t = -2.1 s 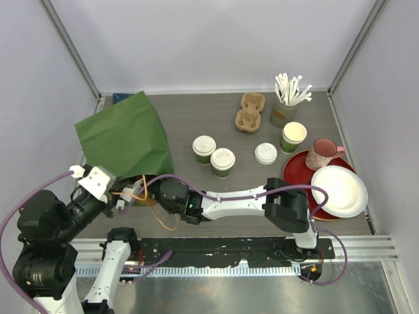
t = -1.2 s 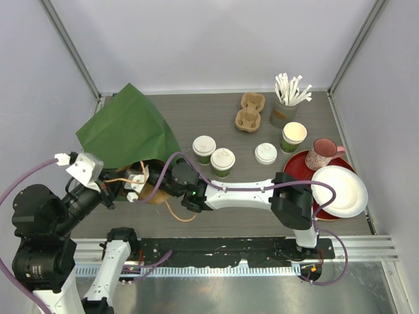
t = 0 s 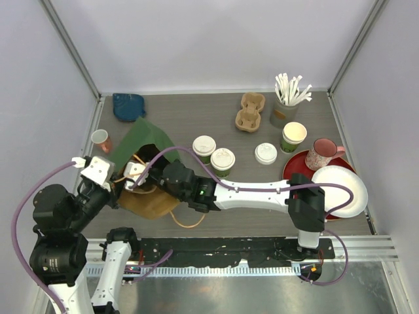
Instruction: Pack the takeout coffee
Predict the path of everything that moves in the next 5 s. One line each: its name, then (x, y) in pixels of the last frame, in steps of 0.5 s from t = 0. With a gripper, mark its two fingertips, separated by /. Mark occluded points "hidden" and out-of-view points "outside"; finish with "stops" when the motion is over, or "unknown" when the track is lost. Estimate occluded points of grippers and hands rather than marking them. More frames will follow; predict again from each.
green paper bag: (146, 171) (157, 173) (159, 171) (157, 175) (155, 180) (153, 185) (153, 185) (148, 183) (143, 180) (142, 177) (154, 173)
cardboard cup carrier: (146, 180) (147, 182) (151, 181) (152, 184) (151, 189) (150, 194) (151, 198) hidden (142, 190) (140, 190) (152, 185)
robot's left gripper: (128, 171)/(129, 171) (131, 175)/(131, 176) (137, 176)/(137, 176) (134, 175)/(135, 175) (129, 181)/(129, 181) (131, 187)/(131, 188) (131, 188)/(131, 189) (134, 187)/(135, 188) (135, 189)/(136, 190) (139, 186)/(139, 186) (139, 188)/(140, 189)
robot's right gripper: (137, 160)/(140, 153) (149, 174)/(153, 162) (149, 178)/(155, 164) (135, 156)/(144, 145) (138, 176)/(147, 162) (135, 177)/(142, 162) (144, 186)/(152, 162) (148, 188)/(156, 166) (138, 184)/(145, 161) (136, 173)/(136, 173) (160, 167)/(160, 167)

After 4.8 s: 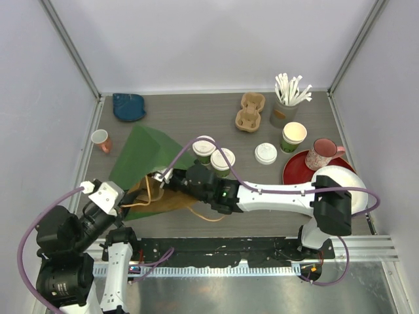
green paper bag: (152, 175) (152, 167) (144, 153) (139, 145) (141, 146) (128, 125) (138, 132) (146, 142) (147, 147) (132, 131) (132, 129)
robot's left gripper: (138, 188)/(139, 188) (142, 188)/(143, 188) (144, 180)/(145, 181) (141, 172)/(142, 172) (142, 173)/(143, 173) (140, 162)/(140, 162) (134, 160)/(134, 160) (141, 168)/(141, 168) (143, 172)/(143, 172) (140, 165)/(140, 165) (138, 162)/(138, 163)
robot's right gripper: (156, 167)/(156, 167) (164, 163)/(164, 163) (147, 143)/(147, 143) (146, 136)/(146, 136) (147, 138)/(147, 138) (132, 113)/(132, 113) (145, 119)/(145, 119) (152, 133)/(152, 133) (151, 143)/(152, 142) (132, 118)/(132, 118) (133, 123)/(139, 118)

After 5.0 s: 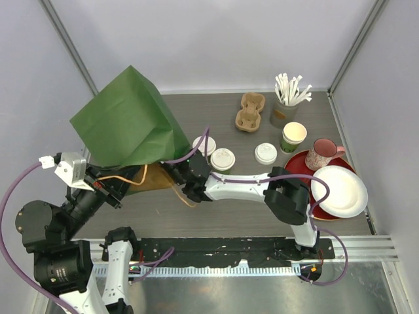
green paper bag: (132, 129) (153, 143) (160, 155) (159, 166) (155, 176) (152, 182) (149, 179) (154, 179) (155, 176) stops
cardboard cup carrier: hidden hidden hidden (154, 174) (156, 183) (156, 188) (150, 184) (159, 182) stops
robot's left gripper: (138, 162)/(138, 163) (140, 168)/(140, 168) (137, 171)/(138, 171) (130, 169)/(131, 169) (129, 174)/(130, 174) (130, 173)/(130, 173) (135, 171)/(135, 171) (138, 170)/(138, 170) (137, 170)/(139, 170) (129, 168)/(142, 169) (123, 168)/(139, 170)
robot's right gripper: (132, 123)/(139, 117) (155, 151)/(167, 136) (162, 168)/(172, 149) (162, 178)/(169, 158) (160, 193)/(164, 172) (145, 162)/(157, 143) (141, 148)/(155, 131) (146, 133)/(163, 116) (169, 128)/(186, 113) (184, 128)/(202, 114) (212, 135)/(230, 123)

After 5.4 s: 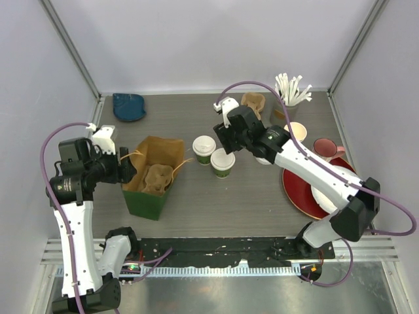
green paper bag: (153, 176) (150, 176) (148, 176) (149, 175) (156, 173) (161, 172) (162, 172) (163, 173) stops
cardboard cup carrier: (156, 181) (154, 181) (152, 181) (154, 181) (161, 180) (166, 179) (166, 179) (167, 179) stops
green coffee cup with white lid: (223, 162) (223, 162) (222, 162) (221, 161) (220, 163) (220, 163) (220, 159) (222, 143) (225, 127) (192, 122) (177, 145)
robot's left gripper: (119, 168)/(136, 170) (121, 170)/(132, 171) (125, 170)/(129, 171) (129, 171)/(131, 171) (139, 169)/(139, 169) (142, 168)/(143, 168) (143, 169)/(144, 169) (144, 169)/(145, 169) (145, 169)/(145, 169) stops
robot's right gripper: (225, 143)/(238, 135) (226, 150)/(235, 143) (223, 155)/(230, 148) (222, 154)/(227, 149) (222, 152)/(229, 145) (224, 153)/(230, 148) (225, 151)/(225, 151) (230, 146)/(230, 146) (233, 122)/(233, 122) (200, 113)/(200, 113) (183, 139)/(183, 139)

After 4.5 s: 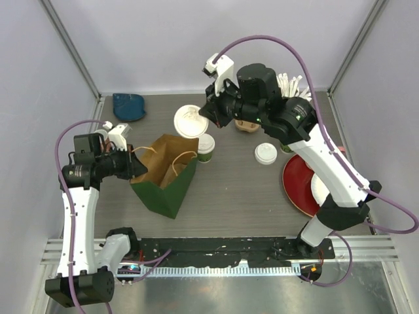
green paper bag: (164, 174) (165, 173) (164, 173) (163, 174) (162, 176) (163, 177) (162, 179) (161, 183) (158, 176) stops
cardboard cup carrier: (170, 180) (170, 179) (168, 179) (166, 178) hidden hidden hidden hidden (160, 179) stops
green coffee cup with white lid: (191, 122) (177, 145) (175, 162) (171, 162) (164, 165) (164, 165) (164, 167) (159, 170) (163, 168) stops
robot's left gripper: (147, 169)/(147, 169) (148, 168)/(148, 168) (148, 167)/(148, 167) (148, 167)/(148, 167) (147, 167)/(147, 167) (136, 160)/(154, 163) (122, 153)/(146, 158) (131, 156)/(152, 161) (113, 166)/(137, 176) (115, 164)/(137, 181) (110, 150)/(137, 158)
robot's right gripper: (200, 112)/(200, 112) (184, 139)/(184, 139) (180, 152)/(180, 152) (177, 153)/(177, 153) (172, 156)/(172, 156) (173, 156)/(173, 156) (172, 157)/(172, 157) (168, 160)/(168, 160) (170, 158)/(170, 158) stops

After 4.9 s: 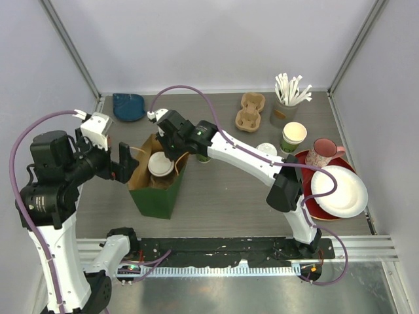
robot's left gripper: (112, 150)/(139, 160) (97, 141)/(120, 139) (113, 158)/(130, 154) (134, 167)/(143, 165) (144, 165)/(153, 164) (147, 163)/(156, 163) (138, 148)/(153, 150) (122, 148)/(144, 150) (115, 138)/(140, 141) (120, 146)/(144, 148) (122, 149)/(146, 152)
robot's right gripper: (167, 156)/(167, 156) (166, 157)/(166, 157) (164, 160)/(164, 160) (165, 160)/(165, 160) (167, 159)/(167, 159) (169, 158)/(169, 158) (169, 158)/(169, 158) (168, 156)/(168, 156) (168, 155)/(168, 155) (165, 154)/(168, 152) (157, 153)/(167, 147)

